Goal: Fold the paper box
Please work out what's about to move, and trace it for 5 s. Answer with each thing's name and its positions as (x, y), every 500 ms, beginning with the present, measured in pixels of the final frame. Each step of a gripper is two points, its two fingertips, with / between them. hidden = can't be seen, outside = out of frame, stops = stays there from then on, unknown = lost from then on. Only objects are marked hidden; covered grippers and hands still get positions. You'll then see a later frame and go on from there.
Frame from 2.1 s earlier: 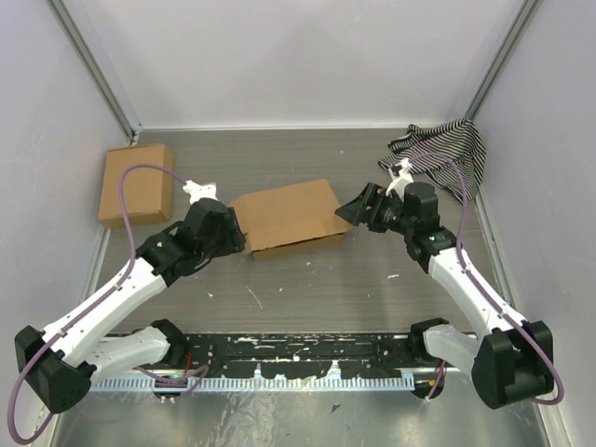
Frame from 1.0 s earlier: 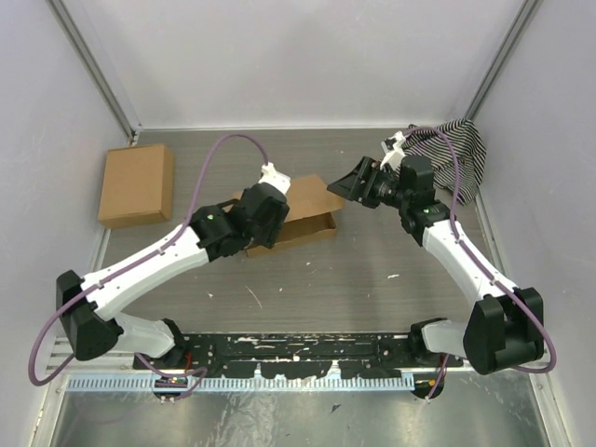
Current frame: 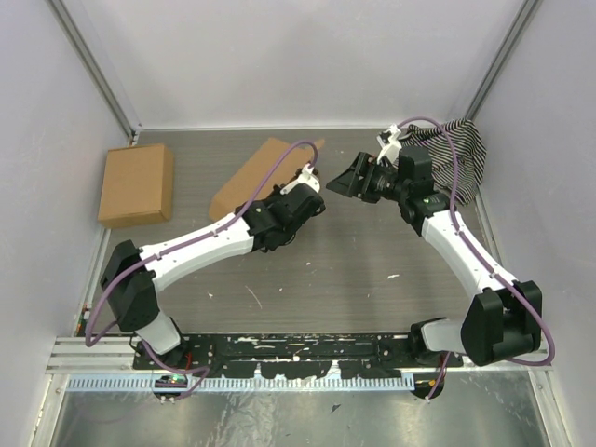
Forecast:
brown cardboard box with hinged lid: (267, 193) (285, 206) (311, 232) (324, 246) (322, 240) (314, 221) (313, 221) (312, 220) (311, 218) (310, 217) (313, 210)
robot's left gripper: (264, 206)/(264, 206) (278, 195)/(278, 195) (291, 189)/(291, 189) (292, 196)/(292, 196) (284, 183)/(294, 195) (228, 157)/(255, 166) (223, 187)/(249, 192) (232, 178)/(255, 181) (247, 178)/(257, 179) (260, 181)/(260, 181) (262, 179)/(262, 179)
robot's right gripper: (328, 185)/(344, 190) (341, 195)/(361, 198) (349, 194)/(370, 194) (356, 182)/(377, 180) (359, 184)/(360, 184) (367, 183)/(368, 183) (366, 184)/(367, 184) (365, 186)/(366, 186) (364, 186)/(365, 186) (363, 186)/(364, 186) (362, 179)/(363, 179)

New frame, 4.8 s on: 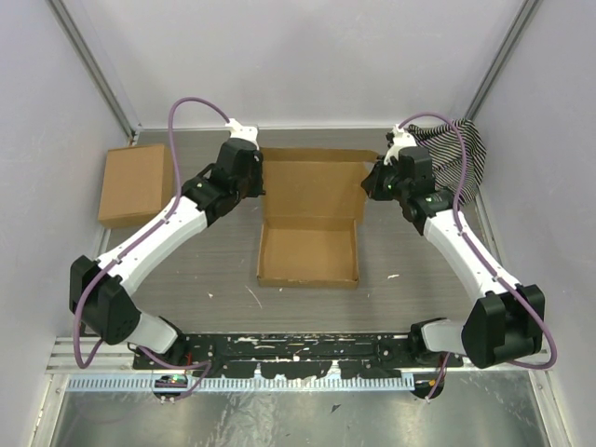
brown cardboard box with hinged lid: (310, 216) (317, 201) (312, 192) (309, 197) (308, 215) (308, 233) (307, 238) (307, 238) (307, 238) (305, 240) (304, 242)
robot's left gripper: (261, 181)/(261, 181) (265, 169)/(265, 169) (266, 162)/(266, 162) (257, 190)/(257, 190) (245, 227)/(255, 228) (216, 233)/(228, 233) (220, 210)/(231, 209) (242, 222)/(252, 221) (253, 226)/(262, 226) (239, 226)/(253, 225) (237, 224)/(250, 223)
robot's right gripper: (363, 184)/(363, 184) (363, 168)/(364, 168) (356, 159)/(357, 159) (354, 191)/(356, 191) (358, 219)/(378, 218) (375, 225)/(391, 226) (385, 209)/(393, 211) (369, 213)/(377, 215) (363, 216)/(370, 217) (359, 216)/(374, 218) (357, 216)/(372, 217)

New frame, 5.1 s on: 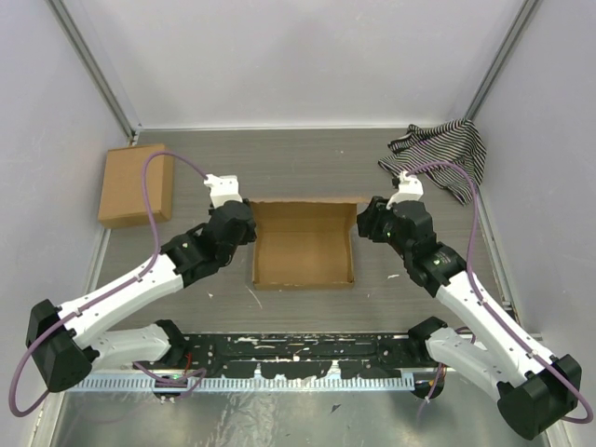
brown cardboard box with hinged lid: (304, 243) (302, 237) (307, 239) (308, 246) (309, 254) (309, 254) (307, 258) (306, 244) (305, 228) (304, 215) (304, 215)
robot's left gripper: (239, 221)/(252, 220) (246, 218)/(246, 218) (257, 221)/(257, 221) (245, 249)/(255, 248) (214, 256)/(233, 252) (238, 245)/(261, 243) (255, 239)/(274, 237) (261, 225)/(279, 224) (248, 194)/(277, 192) (226, 232)/(256, 229) (238, 224)/(266, 221)
robot's right gripper: (357, 217)/(372, 218) (356, 219)/(371, 219) (354, 221)/(369, 221) (362, 235)/(380, 235) (359, 239)/(387, 240) (346, 240)/(372, 245) (334, 238)/(356, 242) (330, 218)/(350, 222) (331, 187)/(358, 193) (344, 228)/(370, 233) (341, 229)/(367, 233)

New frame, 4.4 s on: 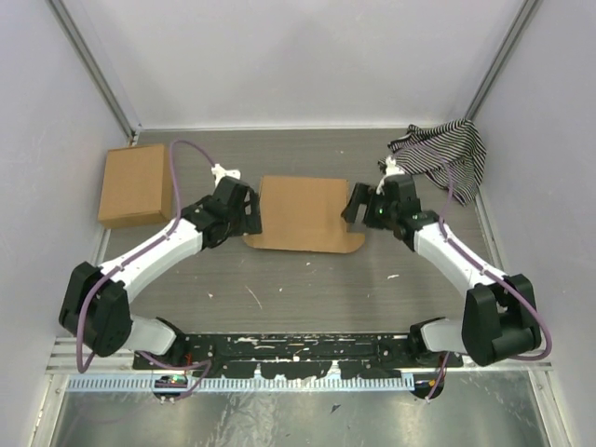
brown cardboard box with hinged lid: (304, 215) (304, 215) (304, 215) (304, 215) (304, 214) (304, 213) (303, 215) (302, 216) (301, 221) (300, 225) (299, 227)
robot's left gripper: (226, 227)/(257, 224) (236, 222)/(265, 219) (242, 231)/(270, 229) (245, 238)/(271, 236) (249, 240)/(272, 239) (258, 242)/(273, 240) (259, 246)/(269, 245) (257, 245)/(267, 244) (254, 251)/(266, 250) (252, 256)/(264, 254) (251, 260)/(263, 259)
robot's right gripper: (344, 214)/(371, 219) (342, 229)/(368, 233) (336, 234)/(361, 235) (331, 242)/(356, 241) (330, 250)/(353, 247) (330, 250)/(350, 248) (333, 249)/(349, 248) (332, 247)/(350, 246) (331, 254)/(350, 253) (330, 259)/(349, 259) (330, 260)/(349, 259)

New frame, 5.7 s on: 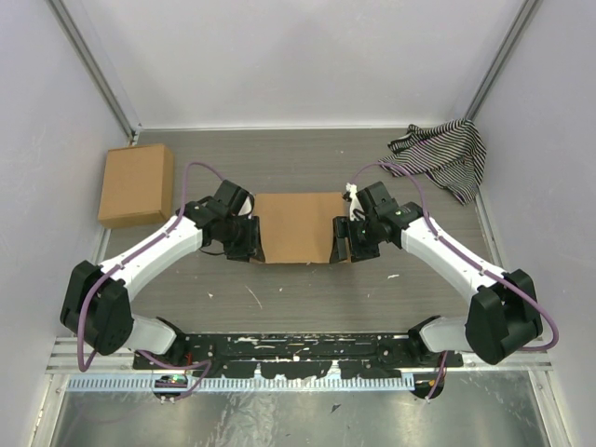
brown cardboard box with hinged lid: (300, 228) (301, 231) (301, 234) (301, 230) (302, 212) (303, 203) (303, 205) (303, 208) (301, 211) stops
robot's left gripper: (252, 260)/(264, 259) (253, 263)/(264, 262) (255, 266)/(265, 265) (255, 268)/(265, 267) (259, 239)/(269, 238) (259, 232)/(269, 230) (256, 233)/(266, 231) (256, 235)/(265, 233) (244, 242)/(255, 242) (236, 238)/(253, 237) (246, 226)/(261, 222)
robot's right gripper: (331, 262)/(350, 260) (331, 270)/(350, 269) (332, 271)/(349, 270) (332, 269)/(348, 268) (336, 239)/(352, 240) (334, 230)/(350, 231) (334, 235)/(351, 235) (333, 239)/(350, 240) (333, 242)/(349, 243) (335, 236)/(354, 237) (330, 217)/(349, 219)

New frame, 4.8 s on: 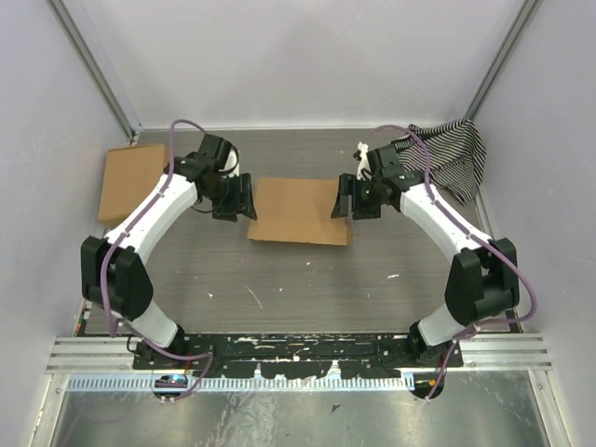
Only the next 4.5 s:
brown cardboard box with hinged lid: (299, 211) (298, 214) (296, 203) (296, 200) stops
robot's left gripper: (238, 220)/(256, 218) (247, 231)/(262, 228) (251, 219)/(265, 215) (239, 211)/(258, 207) (241, 236)/(258, 231) (247, 232)/(263, 228) stops
robot's right gripper: (333, 216)/(353, 218) (328, 221)/(346, 224) (324, 209)/(340, 212) (329, 196)/(350, 200) (332, 234)/(351, 237) (333, 230)/(351, 232) (329, 231)/(344, 232) (328, 226)/(341, 228) stops

